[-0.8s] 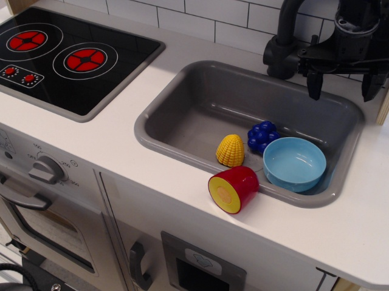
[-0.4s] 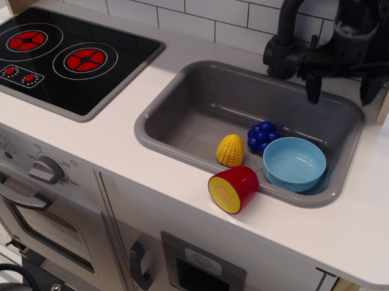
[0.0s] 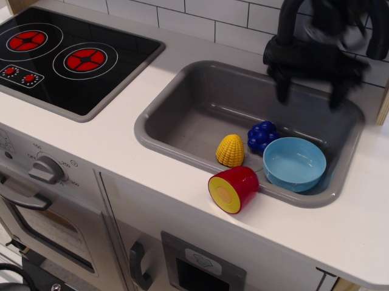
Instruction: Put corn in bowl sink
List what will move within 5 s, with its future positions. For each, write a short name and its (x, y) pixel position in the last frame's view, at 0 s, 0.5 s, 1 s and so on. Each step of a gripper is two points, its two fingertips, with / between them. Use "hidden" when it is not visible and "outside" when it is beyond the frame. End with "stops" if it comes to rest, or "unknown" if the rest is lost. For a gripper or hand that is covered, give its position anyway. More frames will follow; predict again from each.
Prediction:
yellow toy corn: (230, 152) (230, 152) (230, 152) (230, 152) (230, 152) (223, 153) (217, 157) (227, 150) (265, 150) (304, 149) (304, 156)
black robot gripper: (283, 104)/(333, 109) (250, 114)/(299, 114) (217, 123)/(266, 119) (212, 137)/(260, 131) (205, 145)/(251, 140) (195, 156)/(239, 152) (198, 162)/(233, 160) (210, 157)/(243, 154) (248, 159)/(282, 153) (285, 160)/(321, 152) (287, 160)/(327, 152)

